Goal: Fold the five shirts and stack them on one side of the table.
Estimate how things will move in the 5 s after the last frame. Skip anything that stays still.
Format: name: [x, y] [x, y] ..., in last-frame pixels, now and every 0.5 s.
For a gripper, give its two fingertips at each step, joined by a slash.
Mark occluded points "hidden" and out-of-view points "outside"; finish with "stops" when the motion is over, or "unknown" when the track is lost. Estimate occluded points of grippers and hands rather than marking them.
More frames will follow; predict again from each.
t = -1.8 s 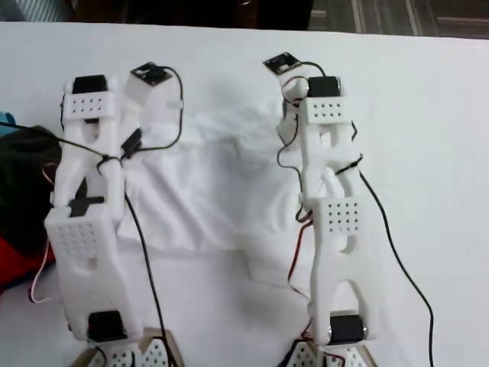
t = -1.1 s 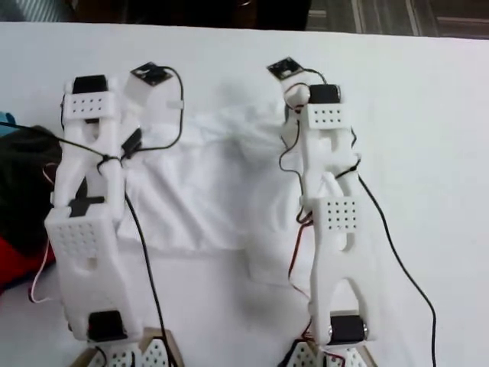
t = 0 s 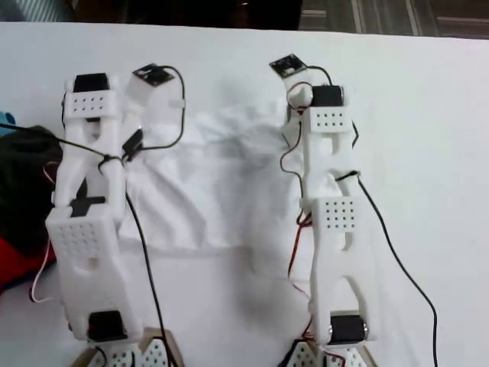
white printed T-shirt: [219, 187] [219, 187] [219, 187] [219, 187] [220, 187] [221, 188] [220, 200] [219, 207] [219, 210] [219, 214] [219, 215]
left gripper: [125, 144]/[120, 141] [125, 144]/[120, 141] [125, 144]/[120, 141] [125, 144]/[120, 141] [125, 144]/[120, 141] [125, 148]/[121, 145] [122, 189]/[117, 186] [124, 210]/[115, 204] [129, 218]/[113, 207] [135, 226]/[112, 209] [144, 209]/[120, 191]
right gripper: [289, 145]/[311, 131] [290, 146]/[306, 136] [292, 147]/[301, 140] [295, 135]/[300, 131] [297, 125]/[303, 122] [307, 122]/[313, 119] [318, 189]/[323, 185] [325, 221]/[333, 214] [329, 230]/[342, 219] [334, 239]/[352, 223] [315, 210]/[336, 195]

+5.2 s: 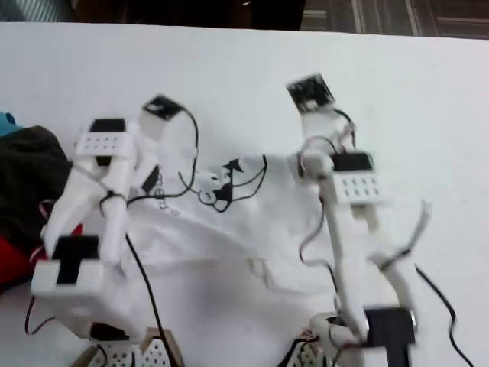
white printed T-shirt: [219, 215] [219, 210] [217, 207] [216, 206] [215, 209] [213, 212] [213, 212] [213, 211] [212, 208] stops
left gripper: [149, 195]/[127, 177] [141, 188]/[124, 176] [130, 172]/[112, 162] [133, 172]/[113, 160] [125, 238]/[109, 227] [119, 238]/[107, 229] [112, 203]/[88, 199] [119, 187]/[98, 185] [123, 176]/[102, 174] [126, 167]/[105, 163] [121, 192]/[101, 184]
right gripper: [301, 188]/[322, 176] [280, 174]/[299, 163] [288, 151]/[307, 141] [290, 150]/[310, 139] [293, 244]/[309, 231] [293, 247]/[309, 234] [293, 247]/[309, 234] [293, 248]/[309, 235] [292, 232]/[309, 220] [292, 213]/[309, 203] [269, 180]/[286, 170]

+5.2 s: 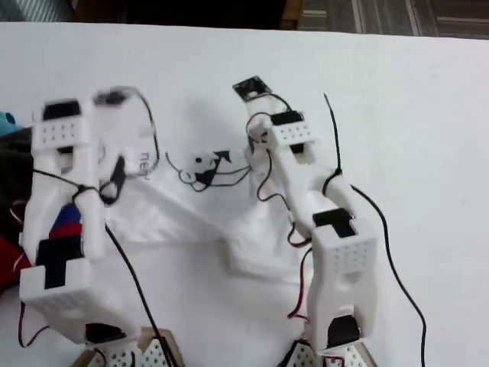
white printed T-shirt: [210, 205] [212, 205] [213, 206] [213, 206] [215, 207] [215, 207] [215, 207] [215, 207] [215, 205] [216, 198] [215, 193]
left gripper: [115, 204]/[98, 194] [118, 219]/[100, 210] [115, 226]/[98, 216] [105, 184]/[91, 175] [148, 183]/[133, 176] [148, 183]/[133, 176] [148, 183]/[133, 176] [148, 183]/[133, 176] [148, 181]/[133, 173] [147, 171]/[132, 164] [145, 156]/[130, 149]
right gripper: [257, 176]/[274, 166] [282, 167]/[299, 158] [301, 156]/[319, 147] [300, 223]/[316, 213] [306, 268]/[321, 255] [307, 283]/[321, 269] [315, 272]/[330, 258] [314, 222]/[329, 209] [294, 183]/[310, 173] [299, 165]/[315, 155] [300, 157]/[316, 147]

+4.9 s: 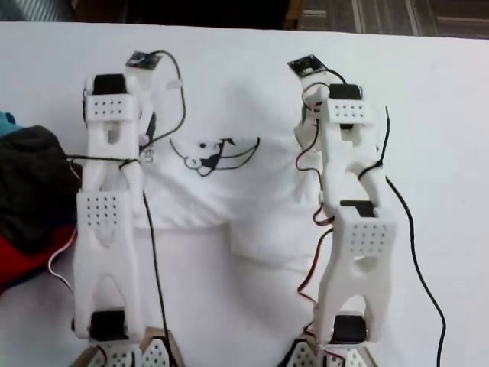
white printed T-shirt: [215, 193] [215, 193] [215, 193] [215, 193] [215, 191] [213, 187] [210, 182] stops
left gripper: [144, 154]/[130, 148] [145, 164]/[131, 156] [147, 181]/[134, 174] [149, 199]/[138, 193] stops
right gripper: [303, 152]/[319, 142] [288, 176]/[304, 164] [274, 220]/[288, 205] [260, 265]/[273, 245] [256, 253]/[263, 244] [264, 226]/[269, 222] [268, 184]/[272, 179] [270, 148]/[279, 140] [274, 137]/[288, 123] [255, 150]/[270, 136] [241, 163]/[255, 150]

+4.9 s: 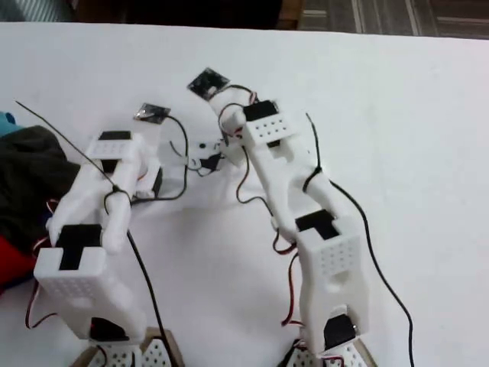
left gripper: [150, 203]/[138, 196] [149, 203]/[138, 197] [144, 201]/[131, 193] [160, 218]/[147, 209] [158, 213]/[145, 204] [145, 192]/[132, 185] [115, 183]/[102, 181] [115, 180]/[98, 179] [123, 182]/[94, 185] [132, 188]/[101, 191] [150, 187]/[128, 185]
right gripper: [236, 164]/[250, 151] [259, 158]/[274, 144] [289, 176]/[303, 164] [297, 187]/[311, 175] [304, 183]/[317, 171] [290, 183]/[303, 171] [245, 194]/[257, 182] [251, 188]/[263, 176] [302, 187]/[316, 175] [356, 192]/[371, 180] [371, 206]/[385, 196]

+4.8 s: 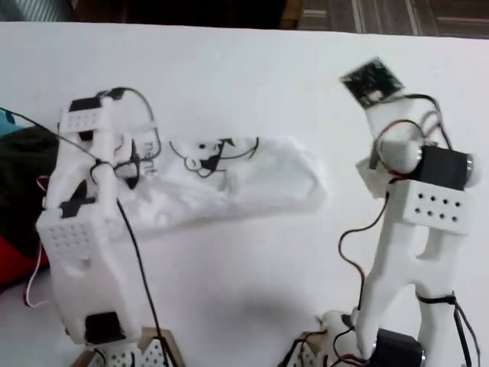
white printed T-shirt: [207, 183] [222, 180] [237, 177] [250, 176] [256, 180] [257, 180] [256, 181] stops
left gripper: [134, 189]/[109, 187] [175, 183]/[157, 181] [216, 177]/[205, 175] [252, 173]/[248, 170] [271, 175]/[267, 172] [285, 177]/[267, 164] [258, 157]/[238, 146] [277, 179]/[261, 168] [296, 202]/[283, 190] [224, 179]/[210, 170] [151, 155]/[136, 150]
right gripper: [370, 195]/[384, 183] [373, 222]/[387, 214] [377, 248]/[390, 245] [380, 270]/[392, 269] [380, 270]/[392, 269] [380, 270]/[392, 269] [378, 269]/[390, 268] [378, 269]/[390, 268] [378, 269]/[390, 268] [336, 247]/[350, 241] [294, 225]/[309, 214]

